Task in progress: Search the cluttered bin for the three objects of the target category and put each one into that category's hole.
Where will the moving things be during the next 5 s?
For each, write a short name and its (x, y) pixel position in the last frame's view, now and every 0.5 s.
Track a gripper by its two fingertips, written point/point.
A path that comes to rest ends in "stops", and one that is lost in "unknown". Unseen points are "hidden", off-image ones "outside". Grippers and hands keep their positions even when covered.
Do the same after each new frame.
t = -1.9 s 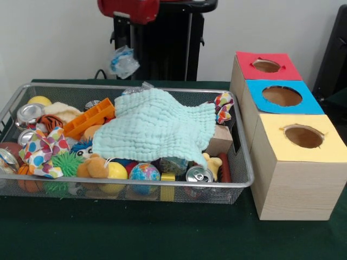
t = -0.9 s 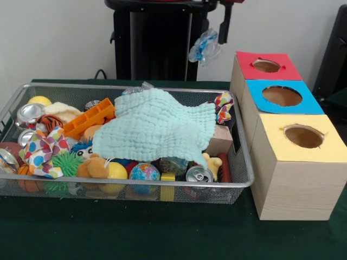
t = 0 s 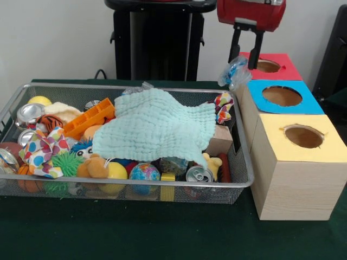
crushed clear plastic bottle: (235, 73) (252, 82) (261, 83) (265, 86) (272, 85) (276, 84) (279, 86) hidden hidden hidden hidden
gripper: (243, 68)/(234, 66) (257, 76)/(249, 74) (268, 78)/(259, 76) (272, 81)/(264, 78) (277, 80)/(269, 77) (283, 79)/(275, 76) (284, 79)/(274, 76) (290, 80)/(269, 75) (291, 80)/(270, 75) (288, 80)/(267, 74) (234, 81)/(213, 73)

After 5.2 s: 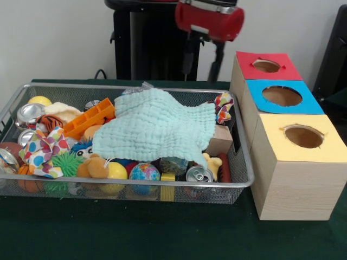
mint green cloth: (155, 128) (155, 128) (155, 128) (155, 128) (155, 128) (155, 128) (156, 129) (156, 129) (155, 127) (151, 121) (135, 116)
gripper: (192, 82)/(174, 75) (167, 98)/(151, 91) (185, 105)/(169, 99) (188, 111)/(173, 105) (187, 117)/(171, 110) (187, 121)/(172, 115) (186, 118)/(186, 118) (186, 115)/(186, 115) (183, 99)/(183, 99) (161, 76)/(161, 76) (111, 68)/(111, 68)

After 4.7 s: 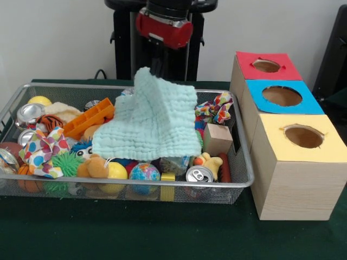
mint green cloth: (150, 119) (125, 114) (87, 96) (72, 89) (61, 90) (63, 105) stops
gripper: (154, 74)/(154, 74) (100, 65)/(100, 65) (63, 42)/(63, 42) (47, 25)/(47, 25) (45, 29)/(44, 29) (54, 44)/(40, 36) (68, 42)/(54, 35) (100, 41)/(84, 35) (107, 63)/(94, 58) (136, 75)/(123, 70) (145, 84)/(133, 79)

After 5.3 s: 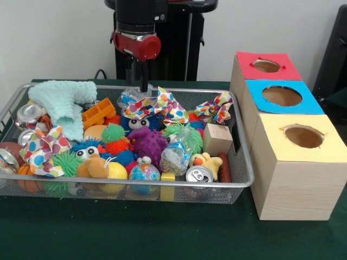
gripper: (141, 89)/(129, 83) (139, 88)/(128, 82) (139, 91)/(129, 85) (141, 96)/(132, 89) (138, 97)/(128, 91) (133, 97)/(123, 90) (130, 98)/(119, 92) (123, 102)/(112, 95) (127, 105)/(117, 100) (152, 90)/(142, 86) (171, 75)/(159, 73)

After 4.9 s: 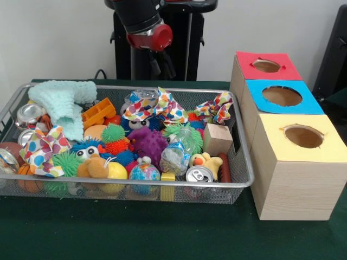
gripper: (170, 76)/(158, 74) (184, 74)/(170, 72) (171, 77)/(156, 74) (144, 83)/(129, 79) (138, 92)/(124, 87) (147, 96)/(133, 92) (146, 97)/(132, 93) (145, 98)/(131, 94) (143, 99)/(129, 95) (141, 101)/(128, 97) (141, 103)/(128, 99)

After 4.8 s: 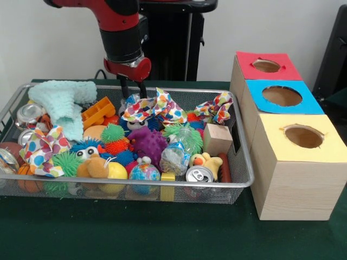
crushed clear plastic bottle: (137, 105) (137, 105) (137, 105) (137, 106) (138, 105) (138, 101) (134, 102) (130, 109) stops
crumpled polka-dot paper: (155, 108) (155, 108) (155, 108) (155, 109) (156, 110) (160, 112) (162, 109) (159, 102) stops
gripper: (141, 102)/(128, 98) (141, 103)/(128, 99) (140, 103)/(128, 99) (140, 103)/(129, 100) (139, 101)/(129, 99) (132, 95)/(131, 95) (120, 85)/(120, 85) (120, 74)/(120, 74) (126, 75)/(126, 75) (145, 87)/(129, 83) (155, 93)/(138, 89)

